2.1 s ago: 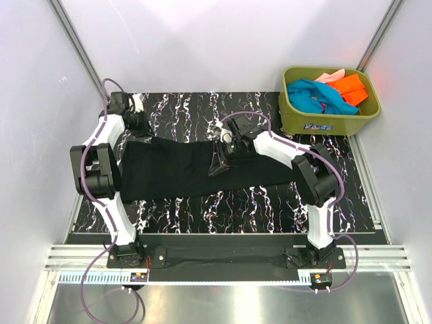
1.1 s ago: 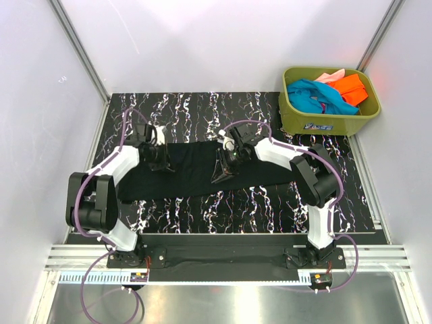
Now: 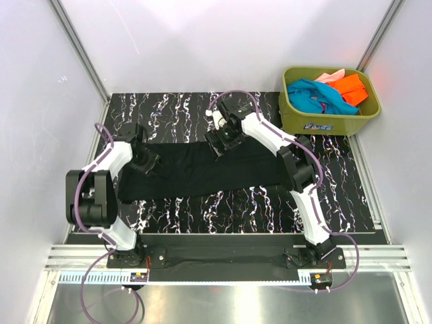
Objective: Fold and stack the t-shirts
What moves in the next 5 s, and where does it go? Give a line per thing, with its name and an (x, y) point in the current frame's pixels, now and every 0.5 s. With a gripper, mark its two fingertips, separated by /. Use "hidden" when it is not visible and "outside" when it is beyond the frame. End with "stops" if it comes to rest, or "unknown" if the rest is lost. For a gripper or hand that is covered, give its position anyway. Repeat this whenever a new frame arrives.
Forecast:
black t-shirt: (204, 168) (204, 168) (207, 163) (203, 169) (191, 173) (191, 173) (192, 172) (198, 169) stops
robot's left gripper: (155, 173)/(160, 166) (153, 177)/(158, 165) (154, 162)/(160, 154) (154, 135)/(162, 130) (143, 105)/(152, 99) (159, 135)/(168, 131) (168, 139)/(176, 135) (192, 127)/(200, 123) (158, 121)/(169, 116) (170, 224)/(177, 220) (174, 237)/(181, 232)
robot's right gripper: (216, 159)/(231, 150) (219, 165)/(231, 153) (218, 166)/(233, 156) (190, 182)/(208, 179) (204, 179)/(222, 170) (211, 189)/(228, 178) (210, 197)/(227, 187) (198, 206)/(216, 199) (210, 194)/(229, 188) (237, 218)/(251, 217) (239, 222)/(246, 223)

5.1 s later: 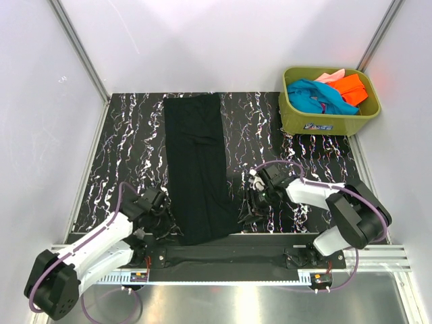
black t-shirt: (199, 169) (199, 169) (199, 169) (199, 161) (198, 149) (197, 146) stops
robot's left gripper: (175, 238)/(182, 233) (179, 241)/(184, 236) (183, 235)/(183, 235) (183, 233)/(183, 233) (176, 186)/(176, 186) (174, 161)/(174, 161) (174, 153)/(174, 153) (171, 152)/(173, 150) (167, 144)/(171, 140) (171, 183)/(176, 179) (179, 183)/(181, 181)
robot's right gripper: (238, 221)/(245, 222) (237, 221)/(243, 224) (241, 227)/(241, 227) (243, 227)/(243, 227) (230, 177)/(230, 177) (224, 153)/(224, 153) (222, 148)/(222, 148) (219, 141)/(221, 143) (229, 137)/(235, 140) (229, 174)/(239, 179) (224, 174)/(225, 175)

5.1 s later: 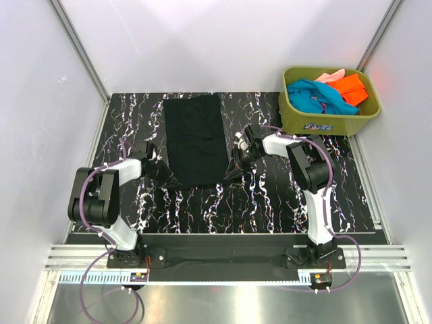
black t-shirt: (196, 142) (200, 149) (200, 150) (200, 150) (200, 150) (200, 150) (199, 153) (200, 163) (203, 172) (203, 166) (203, 160)
robot's left gripper: (179, 185)/(180, 183) (174, 199)/(179, 195) (169, 211)/(175, 204) (170, 204)/(175, 196) (173, 197)/(173, 196) (172, 197)/(172, 197) (173, 198)/(173, 198) (168, 202)/(168, 202) (166, 214)/(166, 214) (171, 168)/(171, 168) (175, 135)/(175, 135)
robot's right gripper: (225, 178)/(226, 179) (233, 195)/(238, 198) (232, 192)/(242, 198) (231, 188)/(239, 194) (227, 191)/(235, 197) (225, 189)/(231, 196) (227, 191)/(227, 192) (226, 209)/(226, 209) (235, 216)/(235, 216) (231, 169)/(231, 169) (225, 146)/(225, 146)

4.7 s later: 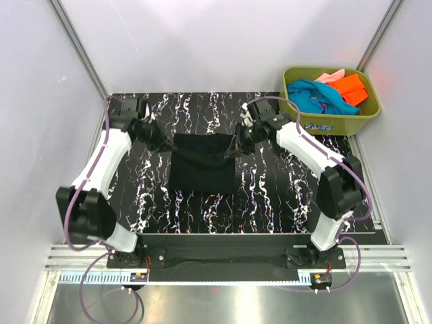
black t-shirt: (203, 163) (203, 157) (206, 149) (210, 142) (211, 141) (211, 141) (218, 155) stops
robot's left gripper: (175, 148)/(175, 148) (175, 133)/(175, 133) (182, 120)/(182, 120) (193, 111)/(194, 111) (188, 118)/(193, 114) (180, 132)/(185, 130) (194, 177)/(197, 175) (178, 148)/(183, 145) (185, 141)/(189, 139) (188, 140)/(193, 138) (188, 143)/(193, 142)
robot's right gripper: (227, 156)/(227, 156) (225, 143)/(225, 143) (230, 134)/(230, 134) (234, 135)/(234, 135) (238, 137)/(242, 140) (241, 137)/(251, 142) (246, 150)/(258, 155) (242, 140)/(251, 143) (238, 131)/(244, 131) stops

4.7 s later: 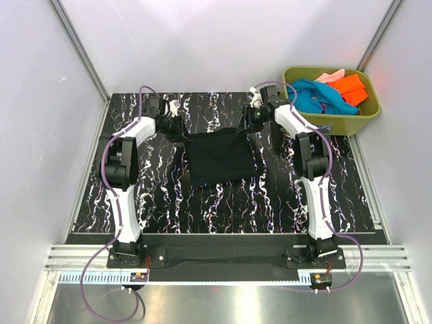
black t-shirt: (219, 157) (219, 157) (219, 156) (217, 154) (219, 153) (216, 151) (215, 151) (215, 151) (216, 150) (219, 148) (219, 147)
robot's left gripper: (187, 141)/(192, 139) (192, 143)/(196, 141) (193, 136)/(193, 136) (198, 143)/(198, 143) (196, 134)/(196, 134) (190, 121)/(191, 121) (178, 113)/(182, 111) (197, 124)/(200, 123) (190, 127)/(192, 126) (177, 116)/(183, 113) (171, 144)/(189, 138)
robot's right gripper: (237, 132)/(243, 133) (237, 132)/(243, 133) (242, 137)/(242, 137) (248, 135)/(248, 135) (247, 129)/(247, 129) (238, 121)/(238, 121) (238, 115)/(244, 117) (225, 124)/(227, 124) (238, 126)/(239, 126) (237, 123)/(243, 126) (238, 124)/(255, 129)

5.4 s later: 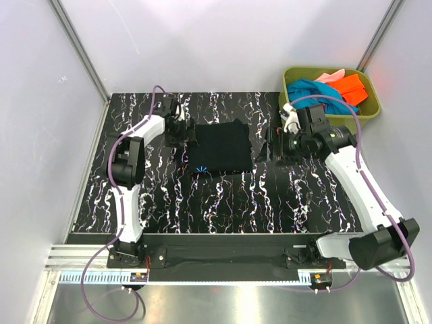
black t-shirt: (219, 147) (219, 147) (219, 147) (215, 146) (196, 142) (158, 130) (138, 120) (127, 112) stops
robot's left gripper: (180, 147)/(198, 143) (183, 141)/(202, 138) (187, 142)/(197, 140) (190, 142)/(191, 142) (167, 136)/(168, 136) (134, 117)/(135, 117) (112, 103)/(113, 103) (106, 97)/(111, 97) (94, 88)/(116, 86) (161, 126)/(184, 127) (167, 186)/(185, 183)
robot's right gripper: (256, 161)/(276, 164) (267, 167)/(287, 169) (266, 168)/(287, 169) (267, 169)/(288, 170) (269, 177)/(290, 178) (267, 183)/(289, 184) (263, 178)/(285, 181) (260, 173)/(282, 176) (259, 171)/(280, 176) (265, 190)/(285, 195) (261, 206)/(275, 215)

